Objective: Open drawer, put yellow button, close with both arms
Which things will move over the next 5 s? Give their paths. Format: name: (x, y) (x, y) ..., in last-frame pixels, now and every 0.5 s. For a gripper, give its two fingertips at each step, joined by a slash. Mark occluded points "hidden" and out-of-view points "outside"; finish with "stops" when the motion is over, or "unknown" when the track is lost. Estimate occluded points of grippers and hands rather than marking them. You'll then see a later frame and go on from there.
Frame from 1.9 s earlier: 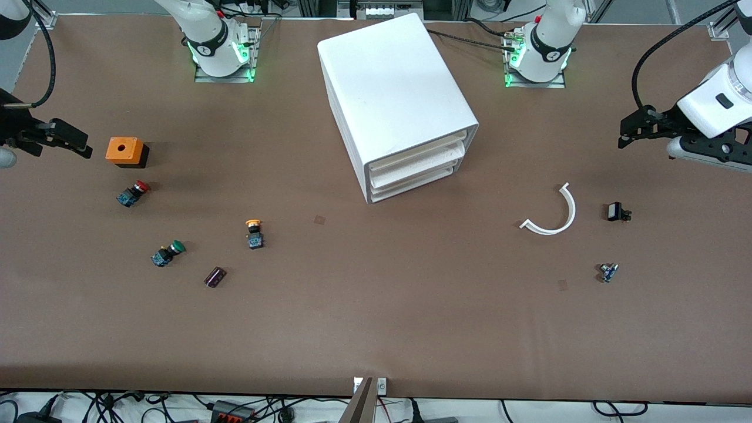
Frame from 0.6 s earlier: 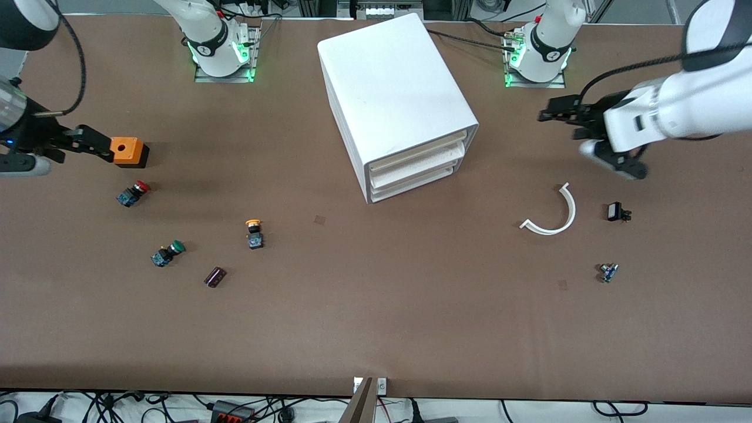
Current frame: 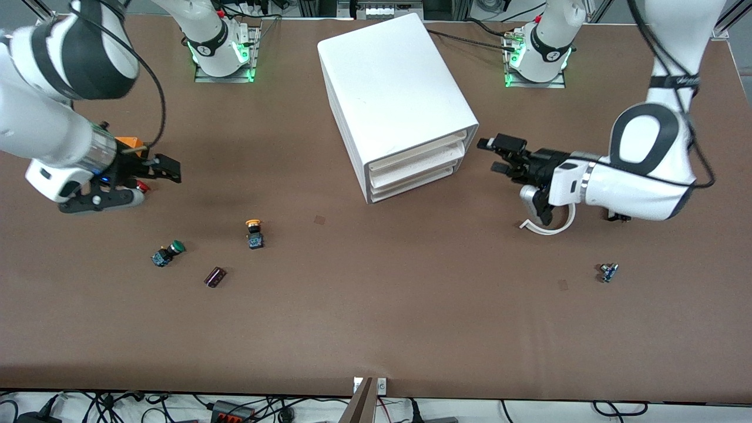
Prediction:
yellow push button: (255, 234) (255, 234) (255, 234) (255, 234) (255, 234) (253, 236) (252, 239) (288, 247) (345, 222) (389, 206) (401, 196)
white drawer: (403, 119) (403, 119) (404, 120) (413, 138) (423, 157) (425, 162) stops
robot's left gripper: (479, 143)/(491, 165) (456, 155)/(458, 174) (433, 144)/(435, 156) (432, 146)/(432, 149) (452, 183)/(453, 187) (458, 194)/(460, 205) (486, 181)/(503, 196) (536, 181)/(570, 199) (595, 200)/(641, 214) (613, 205)/(661, 209) (611, 203)/(659, 205)
robot's right gripper: (136, 185)/(176, 179) (190, 214)/(227, 205) (220, 226)/(253, 219) (231, 235)/(262, 228) (236, 237)/(266, 230) (246, 235)/(261, 231) (241, 250)/(255, 246) (279, 250)/(295, 243) (337, 226)/(354, 217) (380, 209)/(397, 204) (392, 198)/(409, 193)

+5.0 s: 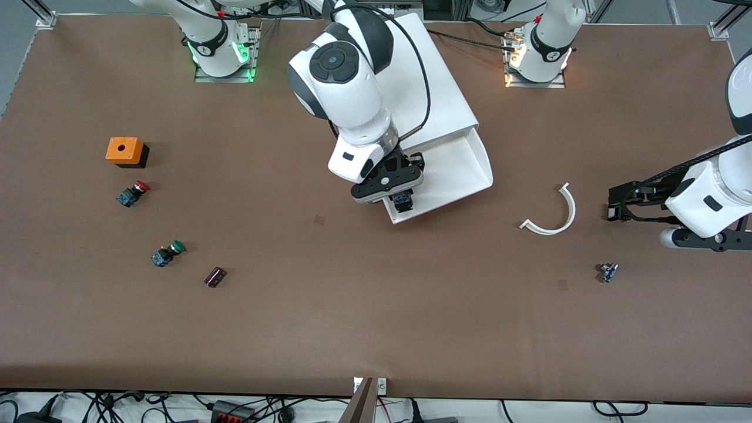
yellow push button: (401, 196) (418, 193) (423, 189) (426, 186) stops
robot's left gripper: (611, 203)/(659, 205) (611, 203)/(659, 205) (611, 203)/(659, 205) (611, 203)/(659, 205) (611, 203)/(659, 204) (611, 203)/(659, 204) (609, 202)/(656, 204) (588, 198)/(631, 201) (516, 232)/(556, 228) (455, 234)/(491, 229) (441, 217)/(477, 212)
robot's right gripper: (393, 198)/(409, 193) (410, 195)/(426, 190) (415, 192)/(430, 187) (415, 187)/(431, 182) (413, 186)/(435, 179) (405, 185)/(441, 173) (384, 198)/(424, 188) (298, 231)/(341, 227) (204, 256)/(248, 254) (142, 239)/(186, 242) (84, 217)/(128, 224)

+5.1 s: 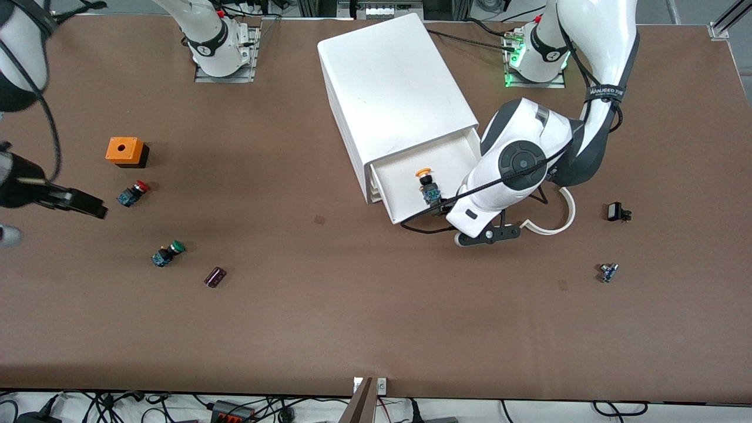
yellow push button: (429, 187) (429, 187) (424, 177) (419, 168) (412, 153) (407, 144) stops
white drawer: (427, 165) (426, 164) (422, 155) (417, 145) (409, 131) (405, 122) stops
robot's left gripper: (440, 212)/(475, 207) (439, 215)/(474, 209) (440, 214)/(474, 208) (431, 197)/(465, 192) (419, 177)/(452, 173) (413, 166)/(446, 162) (413, 163)/(446, 159) (463, 182)/(502, 179) (577, 173)/(624, 179) (630, 155)/(676, 169) (634, 171)/(680, 180)
robot's right gripper: (58, 205)/(103, 214) (9, 180)/(60, 184) (18, 171)/(68, 174) (29, 155)/(77, 157) (33, 153)/(80, 156) (33, 154)/(81, 156) (36, 156)/(84, 158) stops

